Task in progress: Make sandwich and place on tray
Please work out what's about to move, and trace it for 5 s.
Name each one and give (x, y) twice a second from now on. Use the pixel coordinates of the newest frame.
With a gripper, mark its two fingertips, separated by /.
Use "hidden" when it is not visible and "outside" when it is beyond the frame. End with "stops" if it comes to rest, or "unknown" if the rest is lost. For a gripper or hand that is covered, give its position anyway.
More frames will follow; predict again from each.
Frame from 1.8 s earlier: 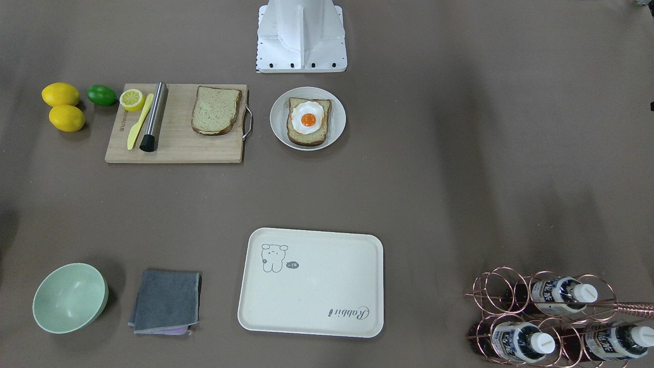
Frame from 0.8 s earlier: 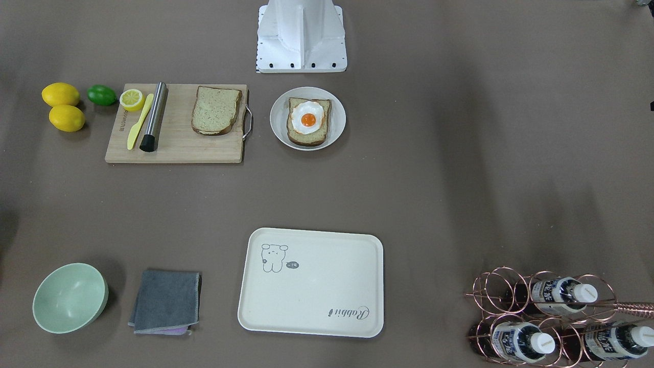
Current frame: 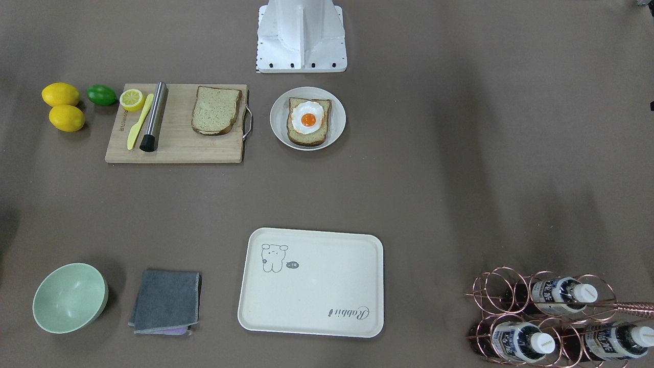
robot's left gripper: outside/(652, 107) outside/(652, 107) outside/(653, 110) outside outside (646, 168)/(600, 150) (547, 172)/(507, 153) (460, 167)/(424, 150) (421, 157)/(386, 141) (413, 156)/(379, 141) (410, 156)/(376, 140)
robot's right gripper: outside outside outside outside outside outside outside (46, 152)/(4, 156) (124, 133)/(88, 133) (156, 115)/(125, 116) (174, 107)/(146, 110)

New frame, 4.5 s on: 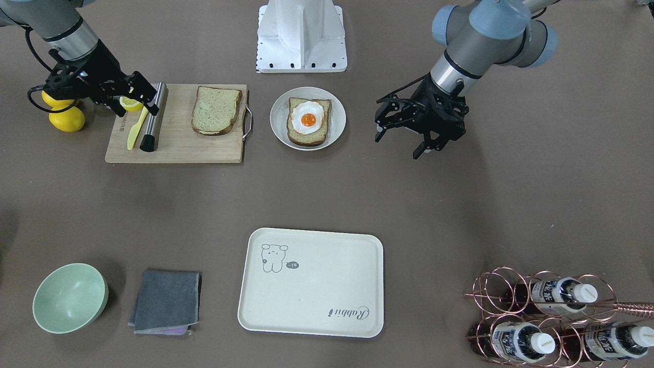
plain bread slice: (216, 109) (216, 109) (216, 109) (216, 109) (216, 110) (215, 111) (211, 115) (223, 115) (256, 110) (304, 102) (307, 107)
robot's right gripper: (156, 115)/(125, 116) (175, 107)/(147, 110) (198, 110)/(176, 113) (200, 114)/(183, 116) (203, 114)/(188, 116) (203, 117)/(192, 118) (194, 118)/(191, 118) (191, 119)/(187, 119) (247, 107)/(245, 107) (286, 101)/(284, 101) (290, 106)/(288, 106)

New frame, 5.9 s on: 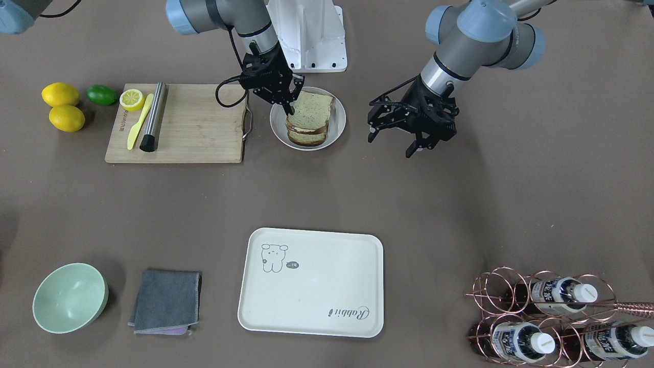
robot's left gripper: (406, 155)/(371, 141) (406, 155)/(371, 140) (405, 154)/(371, 140) (396, 150)/(363, 136) (381, 141)/(348, 129) (378, 138)/(345, 126) (371, 132)/(340, 121) (369, 133)/(340, 124) (357, 133)/(343, 128) (350, 128)/(339, 123) (346, 125)/(339, 122)
robot's right gripper: (292, 114)/(290, 114) (293, 114)/(289, 115) (299, 111)/(272, 116) (256, 123)/(221, 124) (149, 141)/(109, 143) outside outside outside stops

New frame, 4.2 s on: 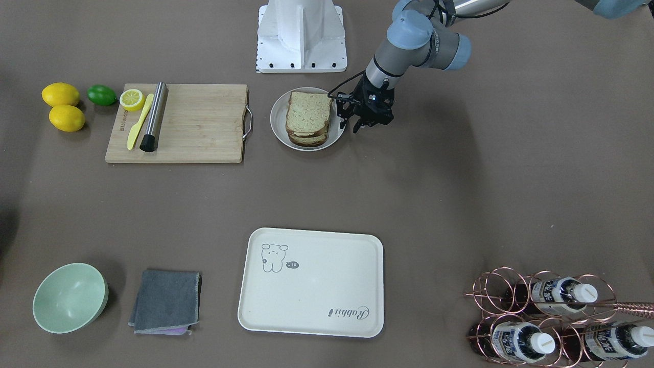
plain bread slice: (309, 114) (309, 114) (309, 114) (308, 114) (306, 114) (307, 123) (321, 170) (333, 215) (326, 242) (320, 269) (317, 272)
round white plate: (308, 119) (308, 119) (308, 119) (307, 119) (306, 119) (307, 129) (321, 175) (333, 220) (327, 247) (322, 274) (319, 276)
bread slice with fried egg: (309, 122) (309, 122) (309, 122) (308, 122) (306, 122) (307, 132) (320, 178) (332, 223) (326, 249) (320, 276) (317, 278)
robot's left gripper: (354, 130)/(341, 126) (347, 126)/(338, 122) (347, 125)/(339, 122) (346, 125)/(339, 122) (340, 123)/(340, 122) (346, 129)/(345, 129) (360, 167)/(359, 167) (378, 225)/(377, 225) (379, 264)/(378, 263) (369, 275)/(368, 275) (361, 279)/(360, 278)

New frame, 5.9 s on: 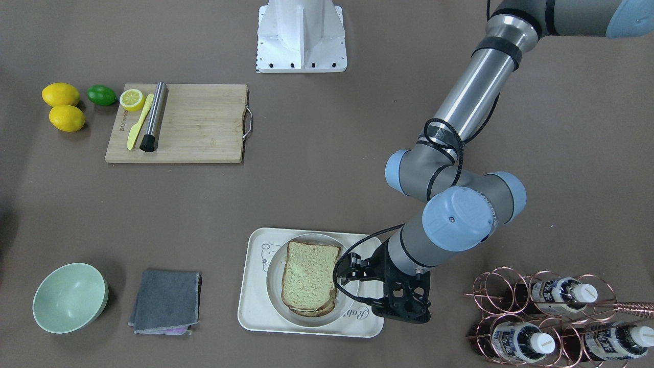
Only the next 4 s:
robot's left gripper: (383, 287)/(346, 279) (413, 238)/(373, 227) (479, 165)/(439, 152) (604, 147)/(561, 133) outside/(649, 135) outside outside outside outside

